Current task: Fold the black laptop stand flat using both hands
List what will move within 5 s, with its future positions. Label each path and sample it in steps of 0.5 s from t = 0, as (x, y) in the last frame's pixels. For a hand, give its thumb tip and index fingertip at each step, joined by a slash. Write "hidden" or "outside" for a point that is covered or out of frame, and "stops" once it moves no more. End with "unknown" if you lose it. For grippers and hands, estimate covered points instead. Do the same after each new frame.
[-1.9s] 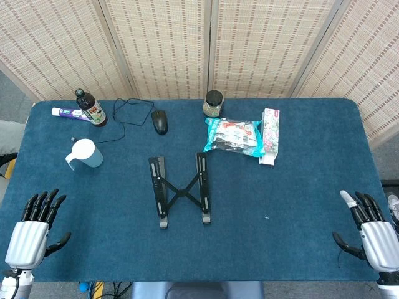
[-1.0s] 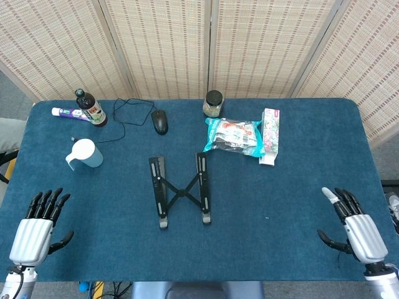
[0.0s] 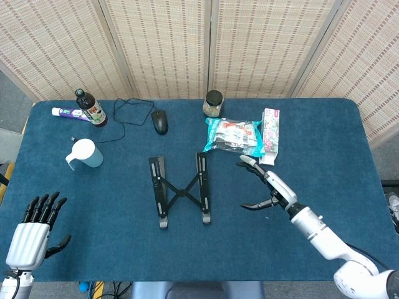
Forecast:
black folding laptop stand: (181, 190) (181, 190) (181, 190) (179, 192) (179, 196) (181, 199) stops
right robot hand: (241, 206)/(241, 157) (220, 192)/(219, 149) (207, 182)/(207, 146) (197, 188)/(195, 151) (208, 215)/(194, 170) (226, 243)/(204, 193) (226, 243)/(205, 192) (216, 232)/(198, 186) (210, 231)/(193, 188) (211, 237)/(193, 196) (214, 235)/(196, 193)

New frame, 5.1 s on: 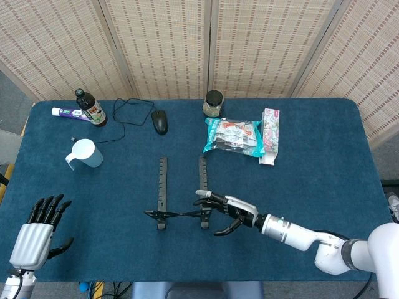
left robot hand: (72, 238)/(70, 202) (97, 234)/(105, 199) (125, 236)/(138, 205) (141, 239)/(154, 208) (147, 242)/(160, 207) (148, 245)/(163, 207) (146, 237)/(160, 207) (125, 219)/(134, 188) (114, 216)/(121, 183) (109, 213)/(115, 180) (111, 207)/(119, 175)
right robot hand: (214, 234)/(196, 192) (238, 221)/(222, 167) (249, 221)/(235, 165) (255, 221)/(242, 165) (257, 221)/(244, 165) (257, 219)/(246, 164) (257, 219)/(246, 164) (246, 219)/(236, 167) (225, 212)/(214, 162) (210, 202)/(201, 154) (208, 195)/(202, 150)

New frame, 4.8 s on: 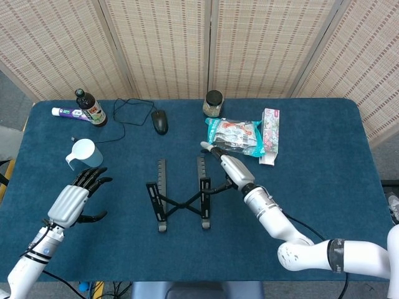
black folding laptop stand: (181, 197) (182, 195) (183, 194) (183, 194) (183, 194) (183, 194) (183, 194) (183, 194) (181, 193) (179, 191) (178, 190)
left robot hand: (106, 212)/(112, 179) (118, 200)/(130, 170) (131, 188)/(147, 161) (143, 181)/(159, 155) (150, 182)/(165, 156) (153, 183)/(168, 156) (155, 183)/(168, 156) (155, 183)/(167, 156) (155, 184)/(168, 157) (157, 185)/(170, 159) (160, 188)/(174, 161)
right robot hand: (202, 191)/(201, 143) (218, 201)/(204, 159) (231, 211)/(205, 175) (227, 216)/(198, 187) (221, 211)/(192, 186) (215, 211)/(188, 188) (210, 211)/(184, 188) (207, 209)/(181, 186) (201, 212)/(175, 189) (196, 211)/(168, 188) (190, 209)/(163, 186)

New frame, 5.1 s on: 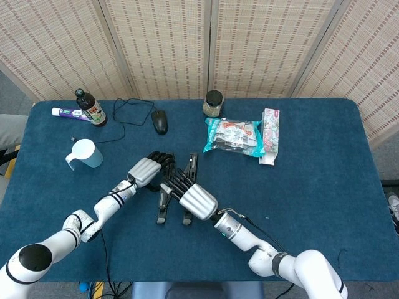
left robot hand: (160, 188)/(175, 161) (163, 190)/(178, 164) (155, 184)/(169, 157) (145, 179)/(157, 150) (136, 176)/(146, 146) (131, 175)/(140, 145) stops
right robot hand: (189, 209)/(161, 185) (185, 207)/(157, 184) (188, 210)/(158, 187) (187, 211)/(163, 195) (185, 209)/(165, 198) (182, 207)/(158, 195) (180, 207)/(151, 194) (181, 207)/(153, 196) (181, 207)/(153, 195) (180, 206)/(156, 196) (175, 205)/(148, 192)

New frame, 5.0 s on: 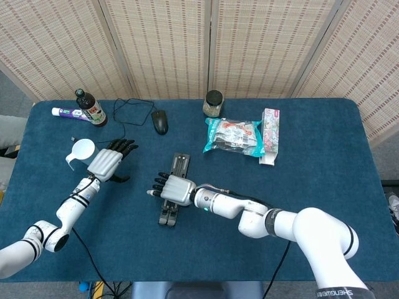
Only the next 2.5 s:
left robot hand: (130, 178)/(138, 146) (126, 179)/(135, 148) (107, 186)/(111, 153) (78, 204)/(74, 170) (66, 221)/(59, 186) (69, 223)/(62, 188)
right robot hand: (175, 205)/(148, 192) (189, 196)/(160, 177) (240, 189)/(221, 155) (304, 205)/(298, 166) (324, 217)/(327, 176) (328, 219)/(332, 178)

